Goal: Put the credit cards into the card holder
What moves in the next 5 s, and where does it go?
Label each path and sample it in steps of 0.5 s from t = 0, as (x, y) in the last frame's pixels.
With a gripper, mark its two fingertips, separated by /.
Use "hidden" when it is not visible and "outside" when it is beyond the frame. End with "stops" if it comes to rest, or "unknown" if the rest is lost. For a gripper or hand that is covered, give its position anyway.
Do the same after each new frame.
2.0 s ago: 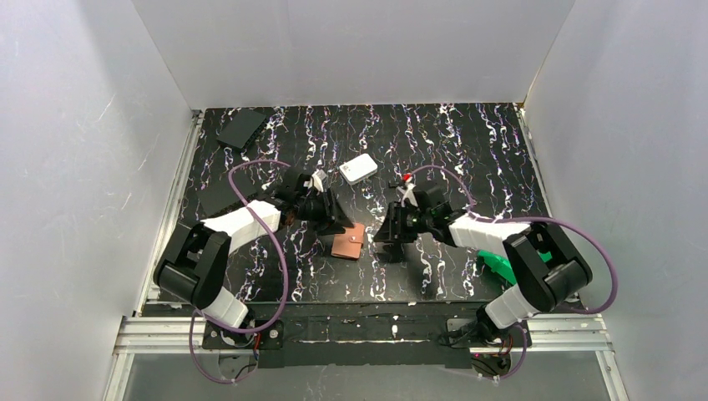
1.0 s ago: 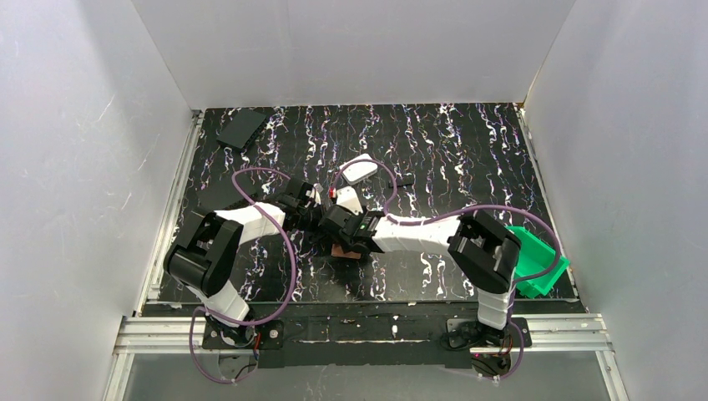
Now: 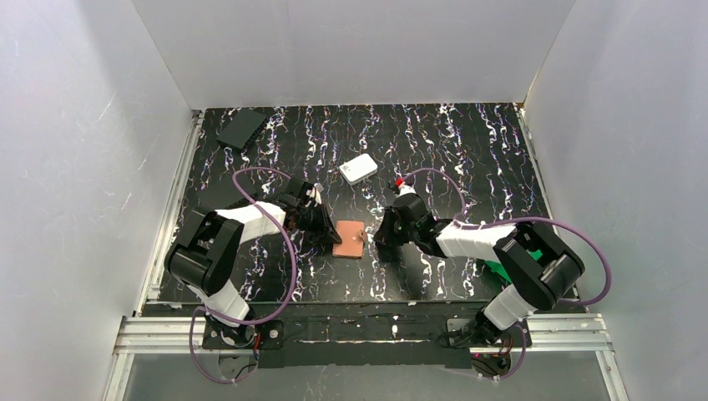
robot's left gripper: (339, 241)/(340, 241) (339, 242)/(340, 241) (339, 242)/(339, 242) (330, 244)/(340, 240) (312, 232)/(334, 224) (318, 241)/(340, 233) (317, 243)/(340, 235) (318, 242)/(340, 235) (324, 239)/(348, 233) (320, 242)/(330, 240) (329, 241)/(330, 241)
robot's right gripper: (376, 236)/(376, 236) (348, 228)/(363, 224) (378, 237)/(380, 236) (369, 231)/(369, 231) (352, 225)/(352, 225) (362, 234)/(379, 232) (372, 235)/(372, 235) (355, 228)/(355, 228) (353, 229)/(353, 229) (368, 233)/(368, 233) (377, 234)/(380, 233)

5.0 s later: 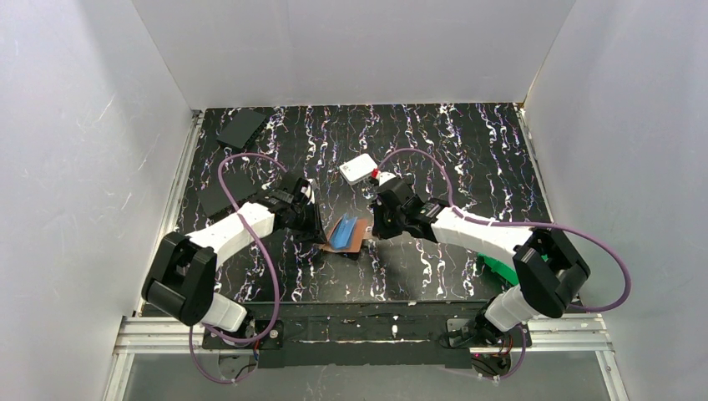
brown leather card holder: (345, 236) (358, 238) (358, 238) (359, 238) (359, 238) (359, 238) (359, 236) (352, 240) (345, 236) stops
robot's left gripper: (323, 241)/(326, 241) (334, 242)/(335, 242) (334, 242)/(344, 239) (343, 243)/(349, 241) (346, 245)/(351, 243) (345, 246)/(349, 244) (341, 247)/(348, 244) (307, 234)/(320, 227) (326, 227)/(332, 222) (328, 235)/(333, 232) (329, 237)/(333, 234)
robot's right gripper: (375, 231)/(375, 231) (379, 232)/(394, 226) (369, 228)/(381, 227) (363, 245)/(379, 247) (359, 246)/(373, 248) (358, 242)/(366, 244) (342, 235)/(349, 237) (326, 239)/(333, 239) (324, 243)/(331, 243) (328, 238)/(337, 237) (338, 227)/(349, 226)

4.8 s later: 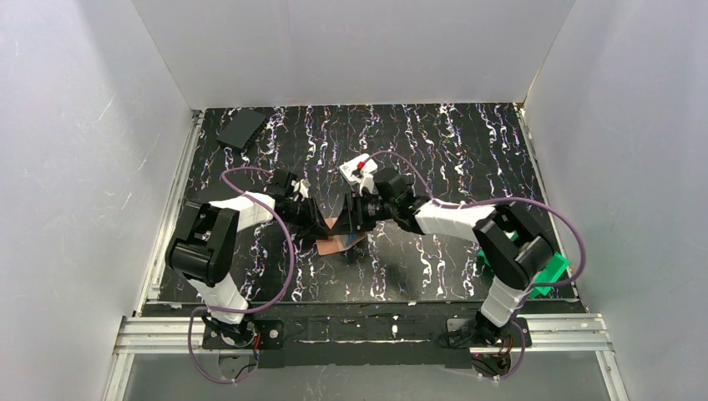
robot's left gripper: (328, 237)/(332, 234) (329, 237)/(333, 234) (345, 227)/(350, 224) (341, 233)/(345, 231) (339, 238)/(344, 236) stops
robot's right gripper: (331, 232)/(341, 231) (339, 227)/(349, 227) (345, 233)/(359, 231) (353, 232)/(364, 231) (353, 223)/(359, 224) (350, 225)/(360, 227) (350, 224)/(358, 226) (350, 220)/(358, 223) (349, 217)/(356, 220) (351, 212)/(358, 215) (346, 215)/(355, 219)

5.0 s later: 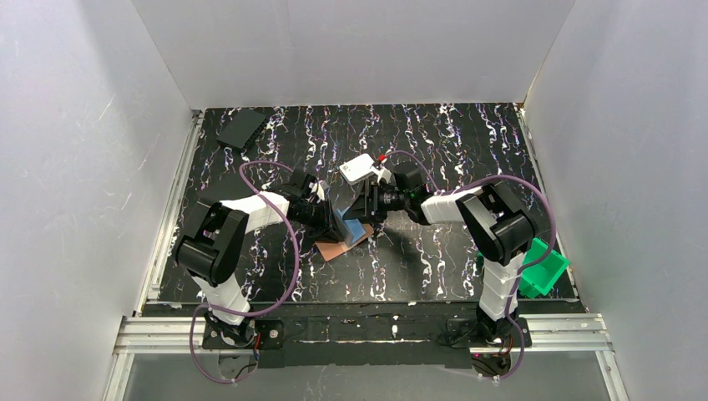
brown leather card holder: (343, 235) (343, 235) (343, 235) (341, 238) (341, 239) (340, 240) (341, 242) (343, 245) (350, 246) (358, 245) (360, 245)
robot's left gripper: (338, 241)/(343, 239) (338, 241)/(343, 239) (331, 236)/(339, 233) (323, 232)/(339, 224) (321, 234)/(331, 230) (315, 237)/(335, 229) (317, 241)/(328, 237) (316, 247)/(320, 246) (326, 245)/(327, 245) (326, 238)/(331, 236) (348, 233)/(351, 233)
robot's right gripper: (343, 216)/(352, 220) (344, 219)/(351, 221) (348, 224)/(350, 224) (347, 230)/(347, 230) (347, 230)/(347, 230) (348, 232)/(348, 232) (350, 234)/(350, 234) (354, 238)/(357, 238) (357, 240)/(370, 237) stops

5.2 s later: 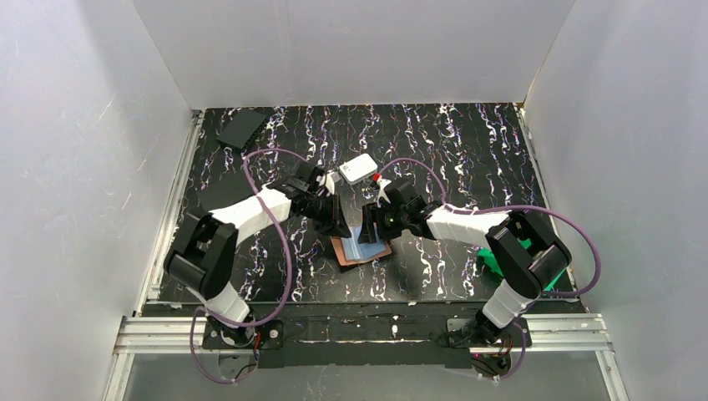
robot's left gripper: (348, 235)/(351, 235) (355, 242)/(357, 242) (361, 244)/(362, 243) (355, 246)/(357, 246) (343, 255)/(346, 255) (343, 256)/(346, 255) (344, 256)/(346, 256) (343, 256)/(346, 256) (339, 260)/(341, 259) stops
robot's right gripper: (359, 240)/(374, 237) (359, 239)/(378, 236) (366, 234)/(387, 230) (364, 243)/(367, 242) (367, 248)/(370, 247) (357, 246)/(365, 245) (347, 247)/(355, 247) (344, 247)/(352, 248) (347, 247)/(357, 247) (343, 248)/(354, 248) (338, 249)/(348, 250)

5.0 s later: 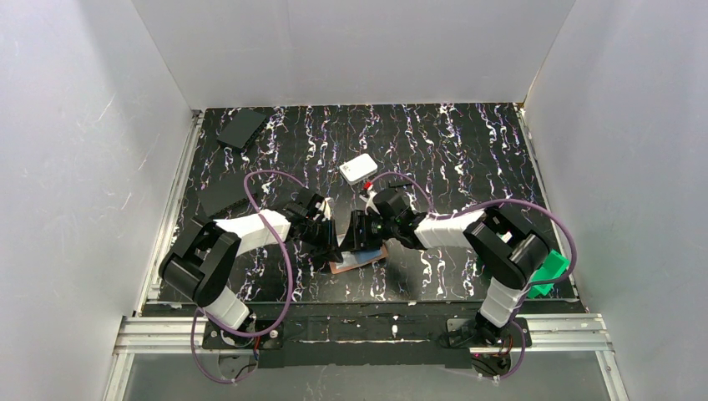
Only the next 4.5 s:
robot's left gripper: (340, 260)/(342, 260) (339, 260)/(342, 260) (341, 253)/(344, 253) (338, 260)/(341, 259) (337, 258)/(340, 257) (346, 242)/(351, 240) (347, 235)/(352, 233) (346, 242)/(348, 242) (339, 250)/(339, 250) (339, 237)/(342, 235)
robot's right gripper: (339, 249)/(350, 249) (340, 250)/(351, 251) (357, 245)/(370, 243) (361, 246)/(373, 244) (361, 246)/(374, 244) (355, 237)/(369, 235) (358, 234)/(369, 233) (361, 234)/(363, 235) (367, 237)/(368, 237) (366, 229)/(369, 230)

